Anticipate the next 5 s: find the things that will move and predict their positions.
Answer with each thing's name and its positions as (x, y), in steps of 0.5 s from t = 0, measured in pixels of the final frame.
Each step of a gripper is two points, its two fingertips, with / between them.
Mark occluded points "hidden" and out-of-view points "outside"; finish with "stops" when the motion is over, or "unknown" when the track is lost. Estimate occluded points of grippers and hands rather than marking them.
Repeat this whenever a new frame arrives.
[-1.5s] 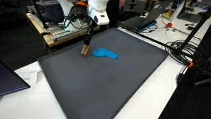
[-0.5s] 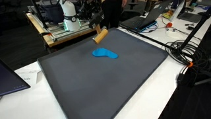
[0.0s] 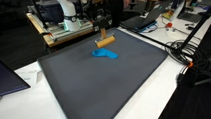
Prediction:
wooden hand roller: (105, 40) (104, 41) (104, 42) (103, 44) (100, 47) (97, 50) (98, 52) (98, 53) (97, 47) (99, 44) (102, 41)
black robot gripper: (100, 27)/(105, 26) (100, 29)/(105, 28) (100, 31)/(105, 30) (99, 33)/(104, 33) (97, 37)/(101, 38) (95, 40)/(99, 41) (95, 43)/(100, 44) (96, 43)/(100, 44) (95, 35)/(99, 36) (97, 30)/(102, 31) (101, 26)/(106, 27)

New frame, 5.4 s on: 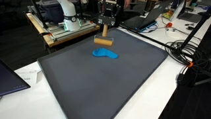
wooden hand roller: (104, 38) (105, 39) (104, 38) (102, 38) (103, 38) (105, 38) (108, 37) (110, 38) (110, 39) (110, 38) (108, 38)
black robot gripper: (104, 23)/(108, 24) (105, 24)/(109, 25) (105, 24)/(109, 26) (104, 25)/(109, 26) (105, 26)/(110, 27) (107, 25)/(111, 26) (111, 24)/(115, 26) (113, 25)/(117, 26) (114, 27)/(118, 28) (114, 26)/(118, 27) (112, 23)/(116, 25)

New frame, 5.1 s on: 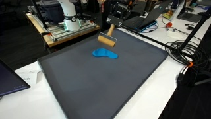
wooden hand roller: (108, 38) (104, 38) (102, 36) (101, 35) (103, 36) (105, 40) (107, 45) (106, 48) stops
black robot gripper: (111, 23)/(116, 25) (106, 21)/(111, 23) (103, 19)/(108, 20) (101, 18)/(106, 19) (103, 21)/(108, 21) (105, 28)/(109, 27) (105, 34)/(110, 33) (105, 38)/(109, 37) (104, 39)/(109, 37) stops

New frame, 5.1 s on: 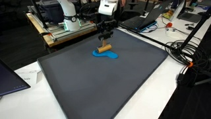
wooden hand roller: (105, 47) (104, 47) (103, 47) (103, 47) (102, 46) (101, 46) (100, 45) (97, 43) (90, 39) (89, 41) (87, 38)
black robot gripper: (103, 39)/(107, 37) (102, 39)/(107, 37) (102, 38)/(106, 37) (101, 38)/(105, 37) (100, 38)/(105, 36) (100, 37)/(104, 36) (99, 37)/(103, 36) (95, 36)/(99, 35) (89, 35)/(93, 33) (87, 34)/(91, 33) (84, 28)/(88, 27)

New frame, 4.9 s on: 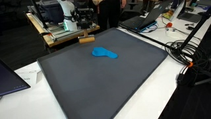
wooden hand roller: (86, 38) (93, 32) (96, 31) (100, 30) (103, 30) (106, 31) (108, 33) (109, 36) (109, 39) (109, 40) (108, 42)
black robot gripper: (83, 29)/(87, 28) (89, 20)/(94, 20) (95, 18)/(99, 19) (101, 17)/(105, 18) (107, 16)/(111, 18) (111, 17)/(115, 20) (114, 21)/(118, 23) (116, 25)/(119, 28) (116, 28)/(120, 30) (116, 29)/(119, 32) (115, 30)/(119, 33)

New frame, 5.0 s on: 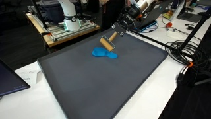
wooden hand roller: (108, 42) (104, 43) (99, 44) (99, 43) (99, 41) (99, 41) (100, 41) (100, 41) (98, 44) (98, 49) (97, 53)
black robot gripper: (115, 30)/(119, 33) (109, 31)/(113, 33) (103, 31)/(106, 34) (101, 31)/(105, 32) (99, 30)/(103, 31) (98, 30)/(102, 31) (97, 30)/(102, 30) (96, 31)/(100, 30) (94, 35)/(99, 34) (93, 42)/(98, 42) (93, 47)/(97, 48)

